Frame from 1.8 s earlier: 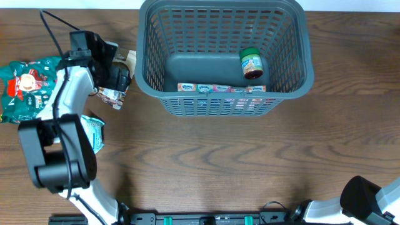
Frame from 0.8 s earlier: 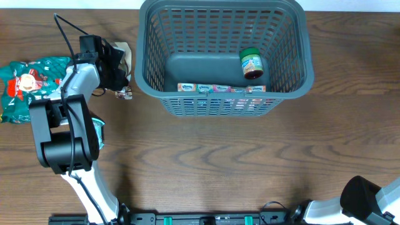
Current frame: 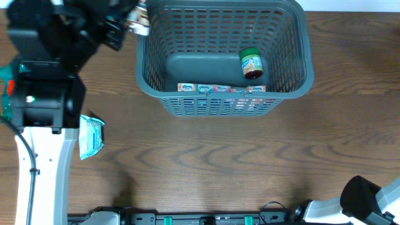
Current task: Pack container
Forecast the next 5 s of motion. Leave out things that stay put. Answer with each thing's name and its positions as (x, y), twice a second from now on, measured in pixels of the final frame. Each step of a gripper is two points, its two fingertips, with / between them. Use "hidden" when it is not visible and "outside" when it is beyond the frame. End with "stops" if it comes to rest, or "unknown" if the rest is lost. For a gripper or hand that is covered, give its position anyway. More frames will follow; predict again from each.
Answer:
beige and brown snack pouch: (134, 11) (204, 31) (227, 55) (220, 51) (212, 51) (210, 63) (211, 69) stops
left gripper: (131, 6)/(134, 19) (199, 27)/(204, 39) (226, 57)/(227, 69) (222, 55)/(222, 67) (215, 48)/(209, 70) (211, 36)/(198, 71) (169, 23)/(167, 62) (124, 37)/(134, 78) (109, 64)/(122, 105) (102, 87)/(121, 122) (96, 111)/(120, 139)

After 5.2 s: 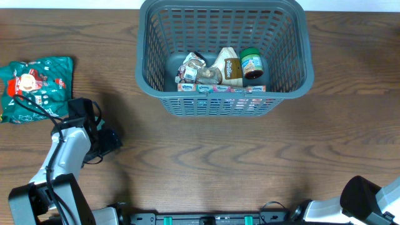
small light teal packet: (91, 136) (91, 136) (91, 136) (92, 135) (94, 124) (88, 74) (125, 19) (158, 40) (192, 62) (212, 74) (211, 74)
left gripper: (94, 119)/(119, 144) (92, 118)/(118, 140) (89, 117)/(116, 135) (89, 118)/(113, 132) (91, 114)/(103, 122) (77, 59)/(90, 72) (112, 8)/(119, 26) (156, 12)/(159, 38) (200, 15)/(199, 49) (152, 9)/(170, 33) (31, 28)/(59, 41)

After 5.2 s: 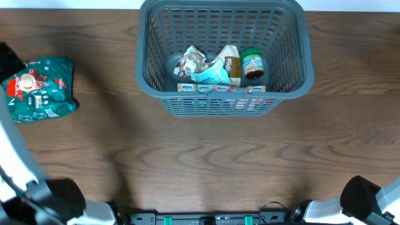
green Nescafe coffee bag: (36, 89) (36, 89) (37, 89) (37, 88) (37, 84) (43, 68) (122, 23) (225, 38) (239, 56) (237, 63) (241, 63)
left gripper: (0, 47)/(20, 63) (3, 47)/(35, 70) (23, 57)/(49, 80) (33, 65)/(51, 84) (34, 64)/(46, 79) (37, 48)/(49, 63) (112, 9)/(120, 23) (215, 23)/(218, 38) (246, 37)/(240, 58) (238, 23)/(233, 56) (179, 4)/(190, 41)

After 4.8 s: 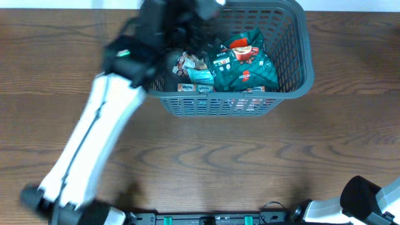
left gripper: (219, 3)/(219, 43) (119, 5)/(147, 38) (46, 16)/(96, 41) (26, 44)/(88, 59) (43, 109)/(102, 101) (79, 127)/(127, 120) (93, 131)/(136, 125) stops

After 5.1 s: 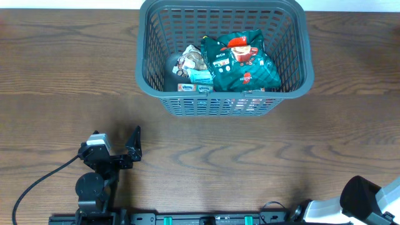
right gripper: outside outside (312, 0)/(369, 0) (296, 58)/(349, 54) (277, 124)/(326, 117) (272, 126)/(315, 121) stops

